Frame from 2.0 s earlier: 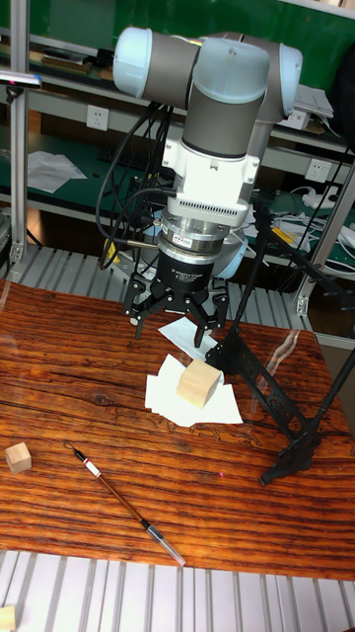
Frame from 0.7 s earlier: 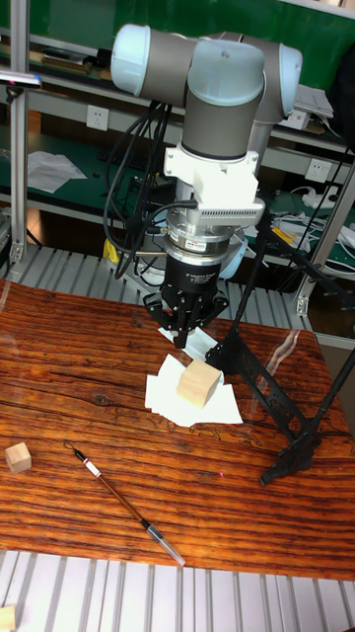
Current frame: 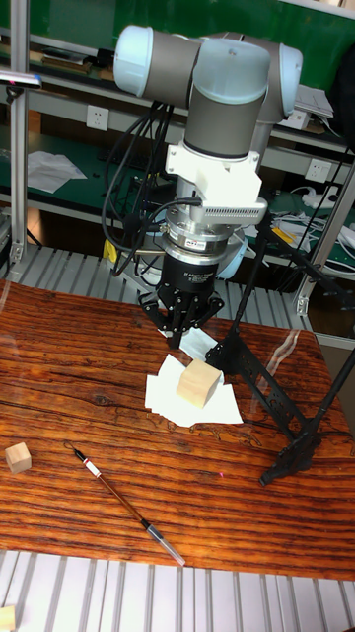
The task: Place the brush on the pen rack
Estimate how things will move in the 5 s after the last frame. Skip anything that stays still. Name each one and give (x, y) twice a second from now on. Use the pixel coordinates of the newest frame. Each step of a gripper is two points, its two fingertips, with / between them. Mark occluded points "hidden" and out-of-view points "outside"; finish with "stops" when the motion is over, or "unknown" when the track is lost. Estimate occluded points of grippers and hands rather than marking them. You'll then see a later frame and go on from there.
black two-finger gripper: (171, 348)/(176, 349) (174, 351)/(179, 352) (176, 352)/(181, 353) (173, 354)/(178, 355) (168, 357)/(173, 358) (162, 360)/(168, 361) (162, 371)/(168, 372) (164, 387)/(170, 388) (156, 403)/(161, 403) (131, 418)/(136, 417) (110, 429)/(115, 428)

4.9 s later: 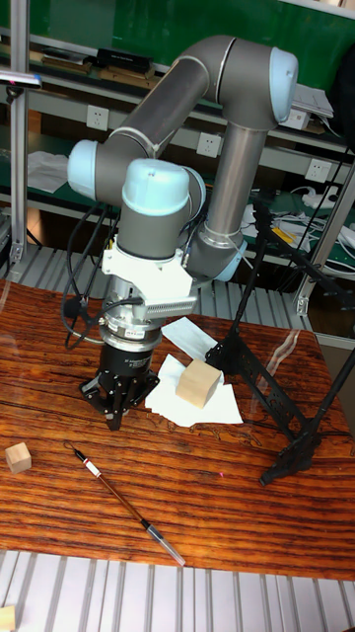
black two-finger gripper: (112, 429)/(116, 429) (104, 428)/(109, 427) (96, 426)/(101, 425) (91, 426)/(96, 425) (86, 427)/(91, 426) (87, 436)/(95, 434) (93, 450)/(106, 445) (99, 463)/(117, 457) (103, 476)/(123, 468) (108, 489)/(127, 480) (112, 502)/(132, 491)

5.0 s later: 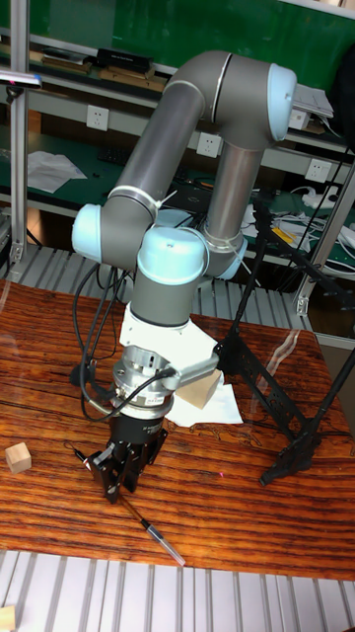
brown calligraphy brush with clear cap: (128, 505) (129, 505) (132, 499) (134, 492) (131, 481) (121, 459) (113, 442) (88, 443) (79, 443) (112, 442) (144, 442)
black two-finger gripper: (112, 502)/(132, 491) (118, 500)/(128, 494) (121, 493)/(128, 489) (123, 486)/(130, 482) (121, 474)/(128, 471) (113, 452)/(120, 450) (107, 434)/(115, 433) (83, 434)/(91, 434) (75, 434)/(84, 435) (108, 434)/(116, 435) (140, 435)/(148, 435)

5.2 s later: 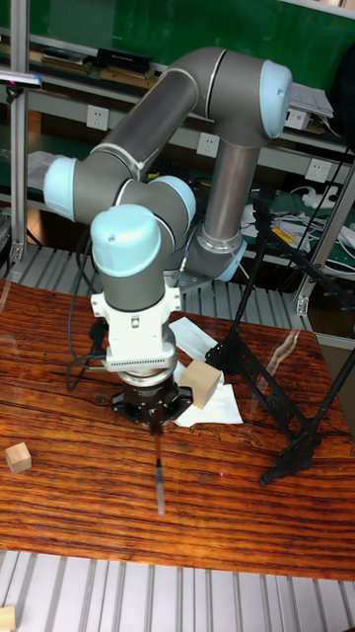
brown calligraphy brush with clear cap: (158, 442) (173, 441) (186, 439) (189, 432) (186, 424) (186, 416) (195, 410) (201, 406) (206, 400) (210, 394) (211, 393)
black two-finger gripper: (153, 435)/(161, 435) (169, 434)/(176, 434) (181, 433)/(189, 431) (184, 427)/(192, 425) (181, 419)/(189, 417) (181, 411)/(189, 409) (190, 404)/(198, 403) (197, 399)/(205, 398) (202, 393)/(209, 392) (207, 387)/(214, 387) (209, 385)/(215, 386)

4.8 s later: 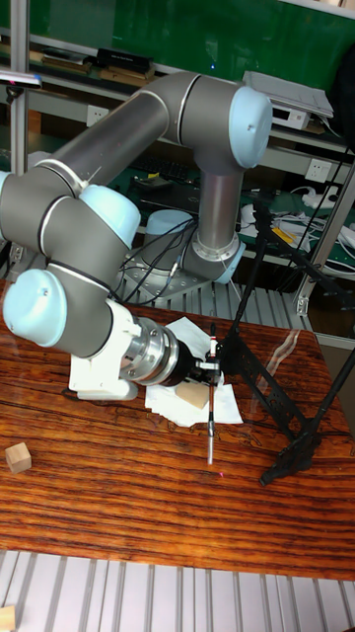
brown calligraphy brush with clear cap: (212, 392) (210, 395) (207, 400) (205, 406) (205, 410) (204, 417) (206, 423) (208, 429) (208, 431) (208, 431) (216, 419)
black two-finger gripper: (209, 384)/(216, 385) (208, 387)/(214, 388) (205, 392)/(212, 392) (203, 397)/(210, 397) (201, 402)/(209, 402) (201, 409)/(208, 408) (202, 415)/(210, 413) (203, 420)/(211, 419) (204, 422)/(211, 420) (204, 422)/(211, 420) (212, 409)/(219, 408)

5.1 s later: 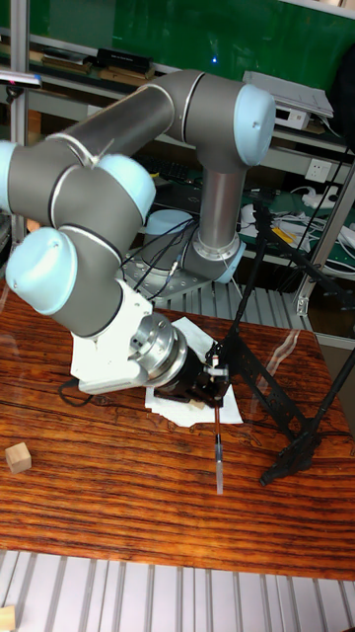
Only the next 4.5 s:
brown calligraphy brush with clear cap: (217, 417) (231, 405) (234, 394) (238, 389) (242, 385) (245, 379) (247, 373) (247, 370) (244, 371) (244, 376)
black two-finger gripper: (214, 407)/(221, 406) (227, 395)/(235, 394) (231, 385)/(238, 385) (236, 381)/(243, 381) (240, 377)/(247, 378) (242, 371)/(249, 371) (244, 364)/(251, 365) (244, 361)/(251, 362) (242, 363)/(249, 364) (241, 368)/(248, 368)

